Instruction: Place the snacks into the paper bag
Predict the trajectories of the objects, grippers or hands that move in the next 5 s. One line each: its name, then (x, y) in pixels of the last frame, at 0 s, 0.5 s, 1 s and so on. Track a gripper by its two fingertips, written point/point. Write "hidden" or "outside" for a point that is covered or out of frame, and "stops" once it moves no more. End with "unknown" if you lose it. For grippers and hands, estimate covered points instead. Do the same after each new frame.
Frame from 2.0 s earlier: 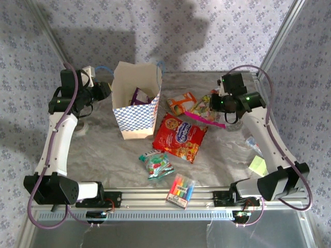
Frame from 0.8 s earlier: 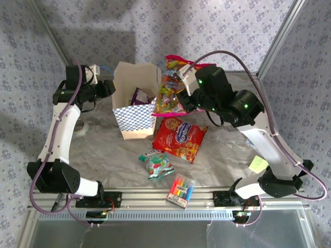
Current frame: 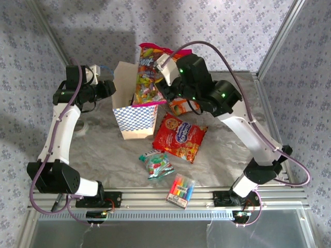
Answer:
pink-edged colorful candy bag: (158, 74) (144, 68) (138, 67) (137, 76) (137, 83) (136, 84) (132, 84) (129, 88) (129, 90) (133, 93) (134, 95)
robot's right gripper: (157, 82)/(159, 81) (143, 75)/(144, 74) (136, 73)/(137, 71) (135, 83)/(136, 82) (135, 86)/(136, 85) (135, 85)/(136, 84) (131, 82)/(132, 82) (129, 86)/(130, 85) (129, 86)/(130, 86) (132, 91)/(134, 91) (132, 95)/(136, 94)

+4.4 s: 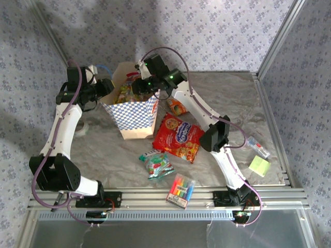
robot's left gripper: (106, 89)/(112, 86) (106, 89)/(112, 86) (107, 89)/(112, 86) (107, 89)/(113, 86) (108, 90)/(113, 87) (109, 92)/(115, 89) (105, 90)/(112, 87) (107, 92)/(115, 89) (110, 89)/(118, 86) stops
robot's right gripper: (132, 90)/(134, 90) (133, 95)/(134, 94) (133, 94)/(140, 93) (129, 90)/(136, 89) (127, 87)/(134, 84) (135, 91)/(142, 87) (165, 96)/(175, 91) (189, 91)/(200, 88) (201, 89)/(212, 89) (205, 88)/(215, 90) (201, 94)/(211, 97)

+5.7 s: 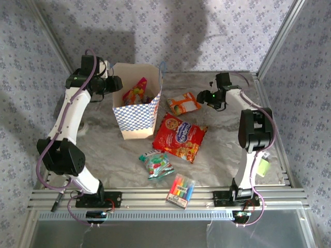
orange snack packet: (184, 104) (184, 104) (184, 104) (184, 104) (184, 104) (188, 105) (193, 107) (198, 103) (202, 99) (206, 94) (208, 89)
robot's right gripper: (198, 101)/(207, 105) (195, 101)/(203, 105) (189, 100)/(198, 104) (187, 103)/(195, 105) (190, 104)/(192, 104) (195, 104)/(196, 104) (199, 101)/(199, 101) (203, 95)/(203, 95) (207, 95)/(207, 95) (212, 93)/(212, 93) (213, 89)/(214, 89)

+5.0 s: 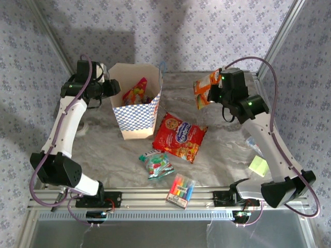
orange snack packet: (208, 89) (198, 81) (187, 73) (174, 66) (156, 60) (143, 57) (138, 62) (133, 67) (130, 74) (132, 82) (133, 90)
robot's left gripper: (108, 91)/(117, 88) (108, 91)/(117, 88) (107, 90)/(116, 87) (107, 89)/(115, 86) (104, 92)/(113, 89) (101, 93)/(110, 90) stops
robot's right gripper: (214, 89)/(214, 89) (211, 84)/(211, 84) (202, 76)/(202, 76) (184, 68)/(184, 68) (164, 62)/(164, 62) (152, 57)/(153, 57) (145, 59)/(145, 59) (141, 65)/(141, 65) (138, 74)/(139, 74) (135, 85)/(135, 85) (136, 94)/(136, 94)

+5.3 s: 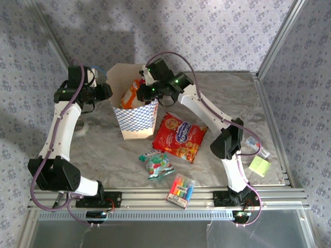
robot's left gripper: (101, 95)/(109, 92) (101, 95)/(110, 92) (101, 95)/(110, 92) (101, 95)/(110, 92) (101, 95)/(109, 91) (102, 95)/(111, 92) (103, 96)/(112, 93) (105, 96)/(114, 93) (104, 96)/(113, 93) (106, 101)/(115, 98) (105, 101)/(114, 98)
robot's right gripper: (138, 98)/(138, 98) (136, 99)/(143, 98) (137, 97)/(144, 96) (137, 95)/(144, 94) (137, 95)/(144, 93) (143, 105)/(151, 102) (153, 121)/(161, 117) (159, 137)/(167, 133) (161, 154)/(169, 149) (165, 164)/(174, 159) (164, 168)/(173, 163)

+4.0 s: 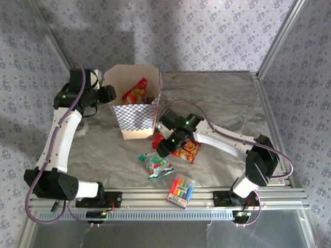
teal candy packet: (157, 164) (157, 164) (157, 164) (157, 164) (156, 164) (155, 162) (154, 157) (153, 151) (153, 143) (155, 131) (156, 116)
robot's left gripper: (104, 96)/(113, 93) (106, 101)/(115, 98) (105, 101)/(114, 98) (105, 101)/(114, 99) (105, 102)/(114, 99) (105, 102)/(114, 99) (104, 102)/(114, 99) (103, 101)/(113, 99) (103, 97)/(113, 94) (101, 95)/(111, 92) (97, 93)/(108, 90)
robot's right gripper: (161, 154)/(169, 149) (165, 164)/(174, 159) (164, 168)/(173, 163) (162, 169)/(172, 164) (162, 169)/(170, 166) (163, 164)/(164, 164) (161, 159)/(162, 159) (158, 153)/(159, 153) (161, 148)/(161, 147) (163, 137)/(163, 137) (164, 125)/(165, 125)

